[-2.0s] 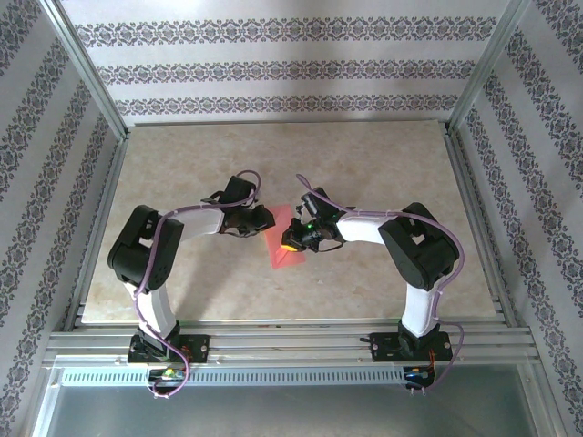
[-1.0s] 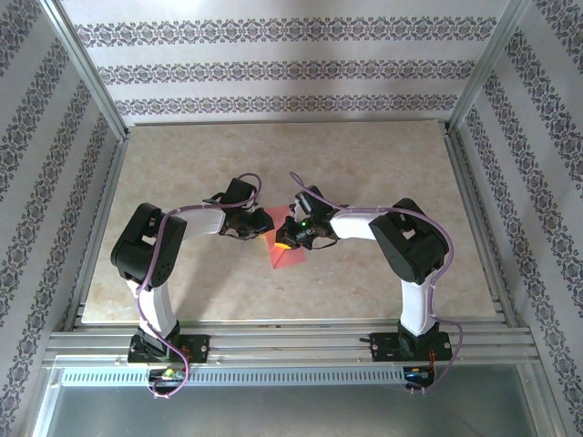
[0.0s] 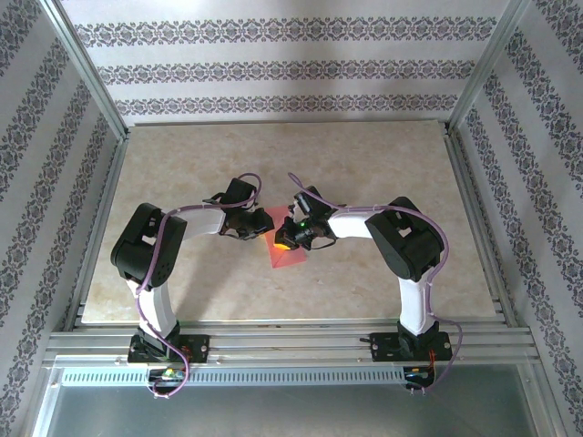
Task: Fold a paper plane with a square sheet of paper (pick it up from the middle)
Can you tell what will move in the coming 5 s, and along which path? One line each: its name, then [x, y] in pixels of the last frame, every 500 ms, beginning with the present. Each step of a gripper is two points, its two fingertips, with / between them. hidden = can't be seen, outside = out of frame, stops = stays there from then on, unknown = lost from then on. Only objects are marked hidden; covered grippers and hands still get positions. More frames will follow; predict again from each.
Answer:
robot's left gripper: [268, 231]/[272, 229] [268, 231]/[272, 229] [267, 230]/[271, 228] [250, 220]/[255, 217] [249, 230]/[253, 227] [260, 235]/[263, 233] [273, 237]/[273, 237] [272, 239]/[272, 239] stops
robot's right gripper: [275, 244]/[275, 244] [275, 244]/[275, 245] [275, 243]/[276, 244] [270, 241]/[277, 245] [270, 240]/[277, 244] [277, 244]/[277, 245] [277, 245]/[277, 245] [277, 245]/[277, 245] [277, 245]/[277, 245] [282, 239]/[282, 239] [287, 243]/[287, 243]

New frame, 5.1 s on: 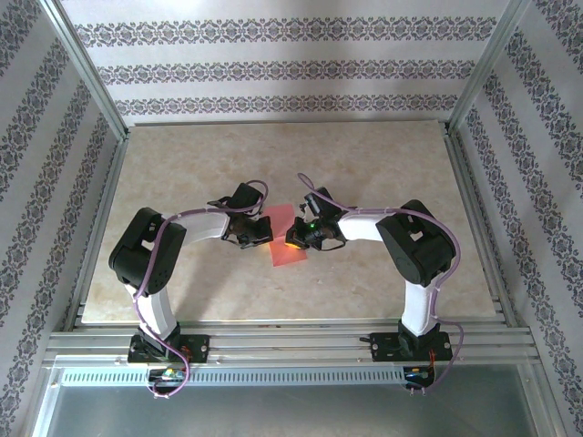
robot's left gripper: [270, 241]/[270, 241] [275, 230]/[276, 229] [280, 252]/[280, 252] [279, 256]/[279, 256] [277, 257]/[277, 257] [268, 264]/[268, 264] [276, 255]/[276, 255] stops
robot's right gripper: [287, 243]/[287, 243] [287, 242]/[287, 242] [287, 242]/[287, 242] [287, 242]/[287, 242] [286, 242]/[287, 242] [286, 242]/[287, 242] [286, 242]/[286, 242] [286, 241]/[286, 241] [282, 246]/[282, 246] [287, 242]/[287, 243] [302, 226]/[303, 226]

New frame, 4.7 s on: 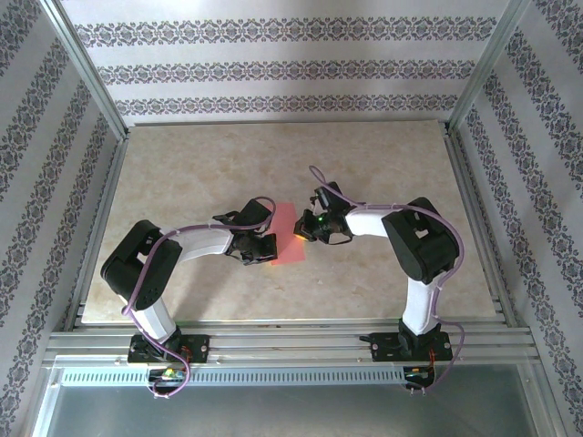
robot's left gripper: [273, 259]/[274, 259] [273, 258]/[274, 258] [275, 240]/[278, 240] [275, 241]/[276, 241] [276, 244]/[276, 244] [279, 253]/[279, 253] [275, 260]/[275, 260] [269, 261]/[269, 260] [271, 242]/[274, 241] [266, 240]/[268, 240] [265, 243]/[267, 242]
robot's right gripper: [296, 233]/[296, 233] [317, 214]/[319, 215] [305, 221]/[315, 228] [290, 235]/[292, 236] [284, 238]/[286, 239] [284, 238]/[286, 239] [284, 238]/[285, 239] [283, 237]/[285, 238] [293, 226]/[300, 231] [287, 229]/[295, 235] [277, 233]/[283, 236]

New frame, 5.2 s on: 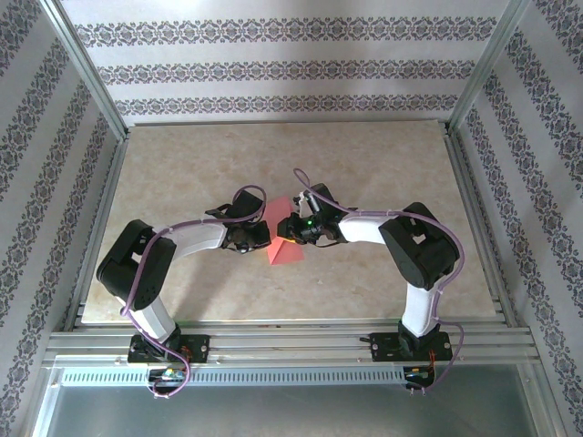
pink sheet of paper: [281, 231] [281, 212] [281, 192] [281, 187] [281, 184] [265, 192] [225, 201] [242, 214] [251, 223] [251, 223] [258, 225]
robot's left gripper: [265, 243]/[267, 242] [250, 230]/[257, 227] [260, 217]/[276, 203] [271, 202]/[276, 194] [272, 198]/[273, 196] [264, 206]/[264, 206] [218, 204]/[219, 204] [245, 225]/[248, 226] [257, 225]/[277, 226] [191, 230]/[217, 214] [190, 237]/[214, 218]
robot's right gripper: [277, 234]/[282, 236] [282, 227]/[282, 227] [284, 191]/[284, 191] [280, 189]/[280, 189] [282, 189]/[282, 189] [304, 187]/[308, 194] [334, 186]/[351, 198] [344, 192]/[364, 204] [340, 199]/[359, 211] [261, 226]/[273, 228] [246, 235]/[256, 236]

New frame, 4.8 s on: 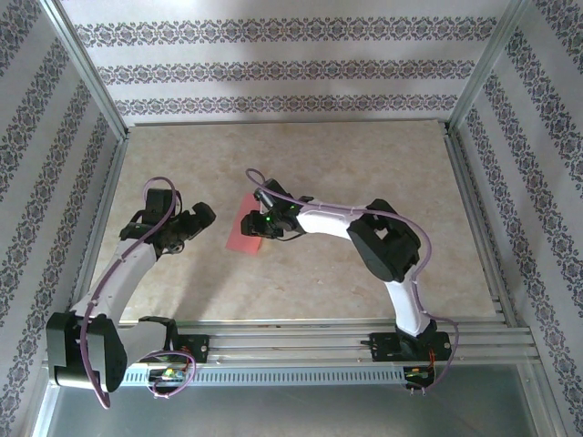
pink sheet of paper: [251, 223] [269, 229] [283, 234] [283, 233] [282, 232] [281, 229] stops
robot's left gripper: [185, 236]/[209, 217] [199, 236]/[222, 217] [222, 235]/[243, 219] [248, 249]/[265, 236] [260, 250]/[270, 241] [261, 250]/[269, 244] [265, 251]/[273, 244] [268, 247]/[273, 243] [271, 242]/[272, 241] [270, 239]/[270, 238] [269, 237]/[270, 237]
robot's right gripper: [245, 231]/[255, 232] [260, 240]/[270, 240] [284, 228]/[295, 227] [288, 237]/[297, 240] [285, 238]/[294, 242] [285, 238]/[293, 242] [285, 238]/[293, 242] [285, 238]/[293, 242] [284, 238]/[293, 242] [279, 230]/[293, 223] [269, 255]/[279, 238]

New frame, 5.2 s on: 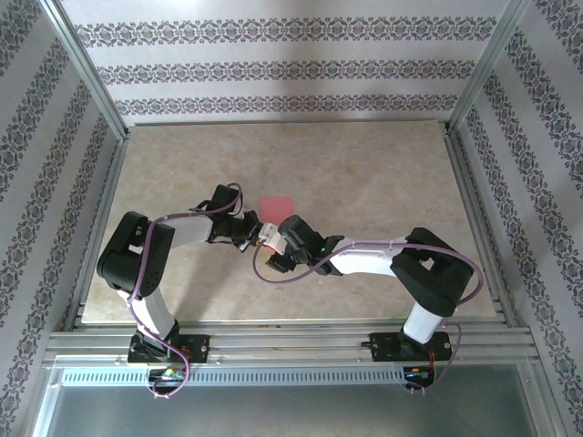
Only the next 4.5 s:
pink sheet of paper: [277, 227] [276, 230] [275, 233] [274, 236] stops
robot's left gripper: [269, 237]/[270, 237] [269, 237]/[270, 237] [247, 229]/[253, 221] [268, 223]/[272, 219] stops
robot's right gripper: [270, 257]/[280, 240] [271, 246]/[272, 244] [272, 248]/[272, 247] [268, 257]/[268, 257] [268, 253]/[268, 253] [272, 251]/[273, 251] [278, 247]/[279, 247] stops

